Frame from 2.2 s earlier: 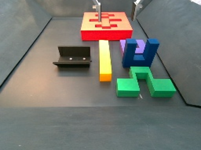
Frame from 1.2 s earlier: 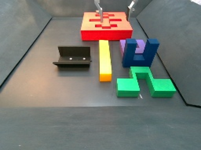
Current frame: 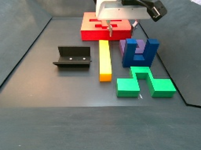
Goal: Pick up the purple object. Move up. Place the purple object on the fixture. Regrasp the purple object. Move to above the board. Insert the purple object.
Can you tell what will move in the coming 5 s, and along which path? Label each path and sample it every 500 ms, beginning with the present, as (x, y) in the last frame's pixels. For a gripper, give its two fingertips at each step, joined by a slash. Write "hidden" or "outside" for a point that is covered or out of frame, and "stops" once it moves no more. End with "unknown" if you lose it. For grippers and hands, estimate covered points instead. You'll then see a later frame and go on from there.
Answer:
purple U-shaped block: (133, 49) (133, 49) (133, 49) (134, 49) (135, 48) (135, 48) (136, 47) (138, 43) (140, 36) (137, 32) (126, 21)
gripper: (110, 35)/(130, 35) (112, 38)/(131, 37) (113, 42)/(132, 40) (115, 45)/(133, 43) (120, 44)/(128, 43) (120, 43)/(128, 43) (119, 43)/(127, 42) (120, 41)/(129, 40) (122, 33)/(131, 33) (121, 31)/(130, 31) (108, 15)/(118, 16)

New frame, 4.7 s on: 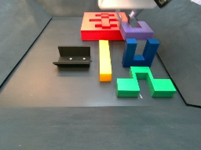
purple U-shaped block: (137, 31) (119, 15) (110, 13) (105, 5) (94, 11) (85, 17) (79, 24) (76, 32) (75, 39) (73, 45) (74, 49)
gripper: (117, 25)/(126, 25) (101, 8)/(111, 10) (92, 4)/(103, 6) outside/(98, 1) outside/(86, 1) (70, 6)/(81, 7) (64, 10)/(75, 11) (61, 19)/(72, 20) (60, 26)/(71, 26) (58, 32)/(69, 33) (60, 36)/(70, 37)

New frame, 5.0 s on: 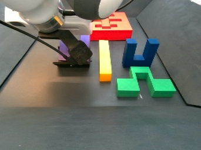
gripper: (60, 36)/(70, 37) (56, 36)/(74, 38) (48, 26)/(72, 27) (45, 23)/(69, 22) (47, 20)/(71, 17) (51, 17)/(74, 13) (57, 19)/(80, 14) (45, 21)/(70, 21) (50, 27)/(73, 25) (55, 33)/(77, 30) (51, 39)/(74, 38)

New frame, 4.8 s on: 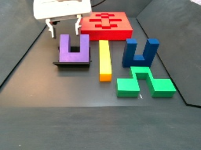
purple U-shaped block: (74, 49) (74, 49) (74, 49) (74, 49) (74, 48) (73, 48) (73, 48) (72, 40) (66, 7) hidden hidden
gripper: (54, 37)/(76, 35) (51, 42)/(73, 41) (52, 45)/(74, 44) (52, 45)/(74, 43) (58, 45)/(68, 44) (59, 44)/(69, 44) (59, 44)/(69, 43) (56, 40)/(67, 39) outside outside outside

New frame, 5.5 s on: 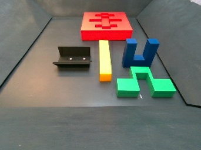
purple U-shaped block: hidden hidden hidden hidden (99, 0) (100, 2) (103, 6) (105, 7) stops
gripper: outside outside outside outside outside outside outside (94, 0)/(101, 1) (94, 1)/(101, 1) stops

